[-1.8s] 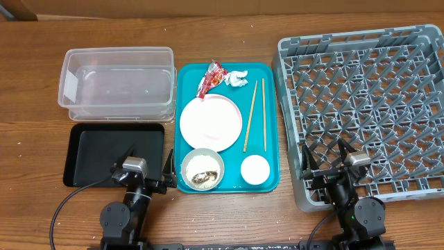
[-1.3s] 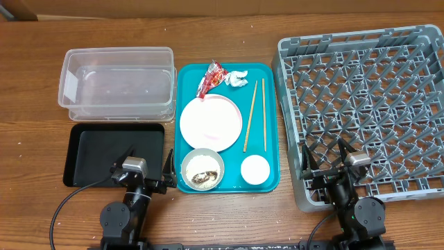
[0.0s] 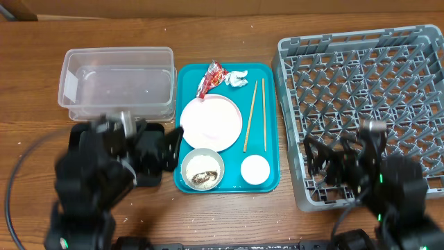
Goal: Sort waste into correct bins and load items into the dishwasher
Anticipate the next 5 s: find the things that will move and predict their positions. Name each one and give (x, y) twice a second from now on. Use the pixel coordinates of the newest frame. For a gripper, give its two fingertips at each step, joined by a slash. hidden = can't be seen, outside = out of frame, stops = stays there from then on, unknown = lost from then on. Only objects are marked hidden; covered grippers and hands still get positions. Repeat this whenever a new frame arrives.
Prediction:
white cup: (255, 169) (255, 169) (254, 150) (251, 126) (249, 102) (250, 99) (274, 109) (325, 149) (317, 167) stops
robot's left gripper: (147, 121)/(181, 126) (202, 124)/(231, 131) (237, 159)/(255, 168) (240, 147)/(240, 147) (236, 100)/(236, 100) (243, 100)/(243, 100) (224, 110)/(236, 105) (214, 110)/(229, 107) (193, 109)/(214, 112) (203, 149)/(224, 155) (219, 173)/(225, 176)
robot's right gripper: (306, 138)/(341, 136) (300, 109)/(334, 118) (319, 107)/(350, 125) (319, 108)/(350, 127) (282, 107)/(303, 100) (253, 110)/(262, 99) (277, 119)/(293, 115) (326, 152)/(349, 160) (314, 147)/(347, 160) (306, 103)/(339, 112) (301, 106)/(334, 116)

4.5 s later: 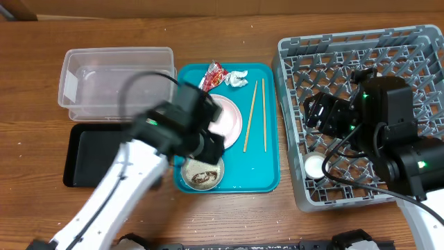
grey bowl: (203, 169) (203, 169) (203, 164) (137, 135) (132, 129) (131, 132) (154, 136) (192, 145) (199, 155) (203, 162) (203, 162)
rice and brown food scraps: (203, 172) (203, 172) (203, 167) (131, 144) (127, 156) stops
white plate: (211, 123) (211, 123) (214, 113) stops
robot's left gripper: (203, 149)/(224, 155) (219, 173)/(225, 176) (221, 175)/(221, 175) (147, 128)/(147, 128) (128, 123)/(128, 123) (119, 121)/(119, 121) (147, 127)/(147, 127) (216, 160)/(216, 160) (207, 158)/(232, 163) (219, 56)/(243, 61) (231, 81)/(245, 85)

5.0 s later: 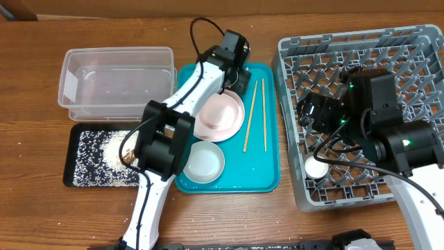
crumpled white napkin: hidden (230, 54) (135, 94) (131, 96) stops
red wrapper: hidden (211, 76) (211, 76) (211, 76) (197, 71) (171, 58) (139, 87) stops
robot's left gripper: (231, 81)/(245, 85) (218, 63)/(218, 63) (130, 75)/(153, 64) (194, 59)/(220, 68) (199, 79)/(199, 79) (156, 46)/(156, 46) (113, 72)/(139, 63) (139, 82)/(166, 79) (114, 133)/(148, 128) (146, 162)/(173, 157) (141, 164)/(178, 158)
robot's right gripper: (299, 107)/(334, 117) (299, 107)/(334, 117) (299, 109)/(334, 119) (299, 109)/(334, 120) (297, 111)/(331, 121) (297, 112)/(331, 122) (298, 111)/(331, 120) (288, 116)/(319, 119) (242, 133)/(267, 130) (220, 135)/(241, 130) (213, 139)/(244, 134)

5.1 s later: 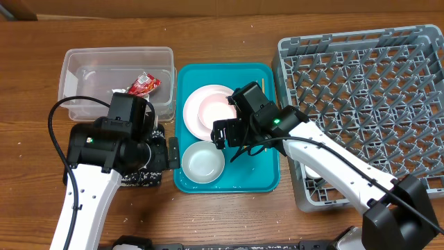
grey bowl: (203, 162) (203, 162) (203, 162) (203, 162) (203, 162) (203, 162) (203, 162) (203, 162) (218, 143) (317, 80) (380, 77)
robot's left gripper: (141, 164)/(178, 158) (141, 164)/(178, 158) (116, 132)/(156, 126) (121, 148)/(157, 144) (125, 149)/(160, 146) stops
robot's right gripper: (213, 139)/(244, 134) (213, 139)/(244, 134) (213, 139)/(244, 134) (213, 139)/(244, 134) (213, 139)/(244, 134) (213, 139)/(244, 134) (207, 142)/(234, 141) (218, 155)/(229, 158) (237, 154)/(238, 154) (351, 95)/(351, 95) (395, 98)/(395, 98)

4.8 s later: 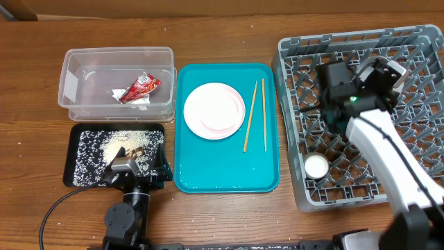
grey bowl: (380, 75) (379, 80) (371, 82) (352, 90) (338, 97) (336, 97) (336, 97) (336, 97) hidden hidden (336, 97)
wooden chopstick: (250, 116) (250, 116) (250, 116) (250, 116) (250, 116) (250, 116) (250, 116) (252, 110) (283, 81) (297, 96) (298, 102)
robot's right gripper: (398, 97)/(398, 97) (390, 95)/(390, 95) (385, 90)/(385, 90) (351, 92)/(362, 93) (289, 86)/(311, 87) (245, 111)/(258, 112) (249, 117)/(255, 119) (255, 126)/(256, 126) (286, 81)/(287, 81) (291, 101)/(307, 98) (244, 114)/(260, 108)

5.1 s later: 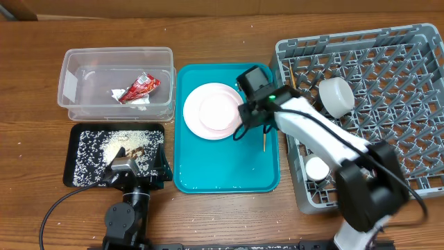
wooden chopstick: (265, 115) (264, 118) (269, 104) (295, 80) (298, 102) stops
small pink dish: (219, 110) (219, 110) (219, 110) (219, 110) (219, 110) (219, 110) (230, 97) (380, 57) (393, 80) (395, 93) (392, 93)
robot's right gripper: (249, 118)/(264, 112) (265, 123)/(265, 123) (264, 104)/(265, 103) (296, 91)/(300, 90) (245, 95)/(261, 92) (233, 111)/(245, 113) (254, 99)/(254, 99) (391, 77)/(391, 77) (428, 107)/(429, 107) (397, 105)/(397, 105) (409, 103)/(409, 103)

